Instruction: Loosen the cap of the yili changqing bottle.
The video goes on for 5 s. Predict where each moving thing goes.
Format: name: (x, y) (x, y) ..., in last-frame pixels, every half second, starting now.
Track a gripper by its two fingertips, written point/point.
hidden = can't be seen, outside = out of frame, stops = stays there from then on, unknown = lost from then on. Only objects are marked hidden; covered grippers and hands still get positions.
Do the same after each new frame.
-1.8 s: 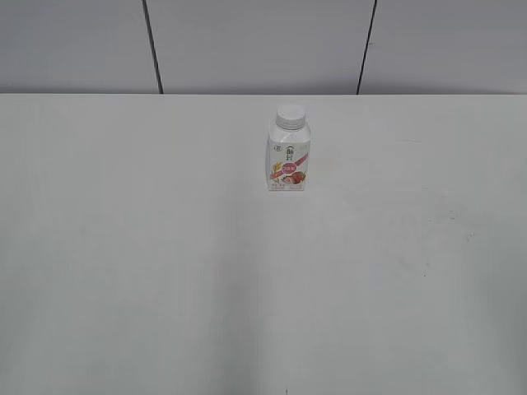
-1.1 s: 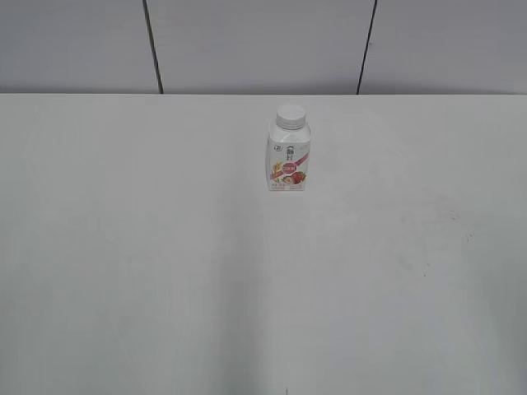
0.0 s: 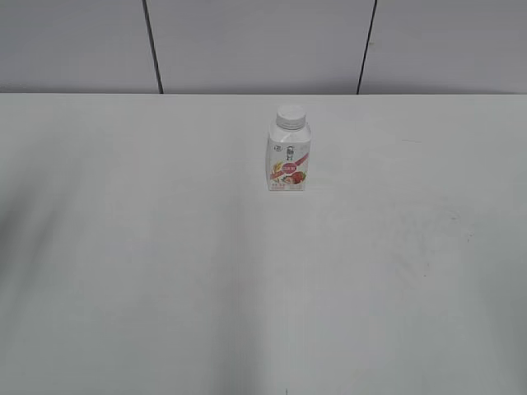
white yogurt bottle: (288, 153) (288, 153) (288, 153) (288, 153) (288, 153) (288, 153) (285, 158) (280, 168) (271, 185) (258, 216) (258, 216)
white bottle cap: (291, 115) (291, 115) (291, 115) (291, 115) (291, 115) (291, 115) (288, 119) (283, 128) (275, 144) (262, 177) (261, 178)
robot's left gripper: outside (101, 90)/(124, 98) (184, 129)/(194, 146) (243, 132)/(251, 161) (268, 136)/(276, 163) (289, 140)/(297, 164) (300, 142)/(307, 161) (301, 148)/(306, 164) (280, 169)/(283, 189) (266, 203)/(270, 226) (267, 204)/(271, 226)

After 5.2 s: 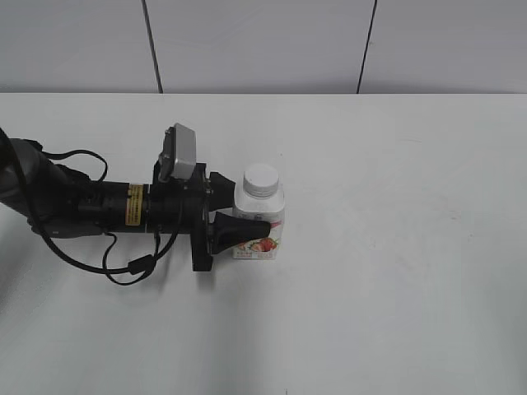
white yogurt bottle: (259, 216) (259, 217) (263, 219) (268, 221) (273, 223) (274, 222) (274, 221) (273, 221) stops
white bottle cap: (261, 178) (262, 178) (266, 180) (271, 181) (276, 183) (278, 183) (278, 182) (278, 182) (278, 181) stops
robot's left gripper: (267, 205)/(271, 227) (267, 205)/(271, 227) (275, 209)/(279, 233) (283, 213)/(287, 237) (282, 210)/(287, 234) (282, 209)/(287, 233) (282, 208)/(287, 231) stops
robot's right gripper: outside outside outside outside (366, 139)/(416, 155) (281, 145)/(329, 157) (256, 165)/(302, 177) (256, 176)/(302, 187) (255, 177)/(300, 187) (249, 186)/(291, 196) (255, 182)/(289, 189)

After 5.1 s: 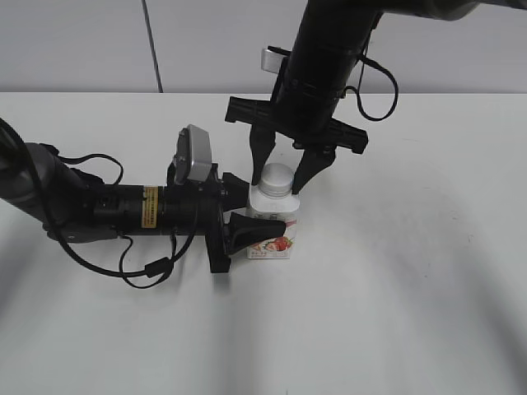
white yogurt bottle: (273, 216) (273, 218) (273, 219) (273, 220) (274, 223) stops
white bottle cap: (276, 177) (277, 179) (277, 178) (277, 177) (279, 173) (287, 154) (319, 131) (400, 146) (495, 198) (505, 207) (502, 220)
robot's left gripper: (281, 204)/(286, 227) (281, 206)/(286, 229) (282, 210)/(286, 234) (282, 212)/(286, 235) (282, 213)/(286, 237) (284, 218)/(286, 242) stops
robot's right gripper: (255, 182)/(289, 189) (261, 191)/(286, 181) (275, 197)/(278, 175) (285, 196)/(275, 173) (289, 189)/(277, 165) (292, 173)/(285, 149) (300, 148)/(311, 129) (390, 156)/(413, 152) (478, 204)/(505, 207) (490, 207)/(517, 208) (485, 225)/(512, 226)

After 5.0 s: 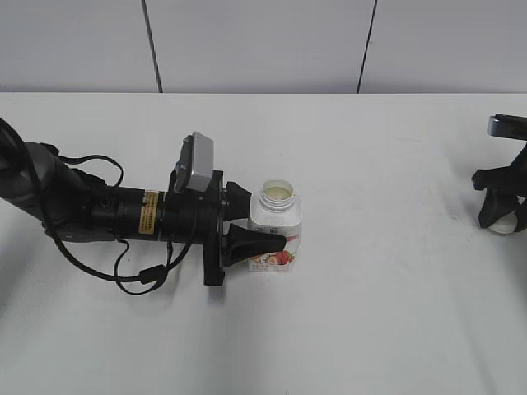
robot's left gripper: (283, 219)/(286, 244) (283, 220)/(286, 244) (283, 214)/(287, 253) (288, 171)/(291, 212) (187, 68)/(215, 100) (36, 93)/(88, 107) outside/(6, 144) outside outside stops
robot's right gripper: (485, 225)/(512, 227) (478, 222)/(515, 226) (480, 194)/(513, 200) (481, 176)/(514, 183) (496, 141)/outside (507, 119)/outside outside outside outside stops

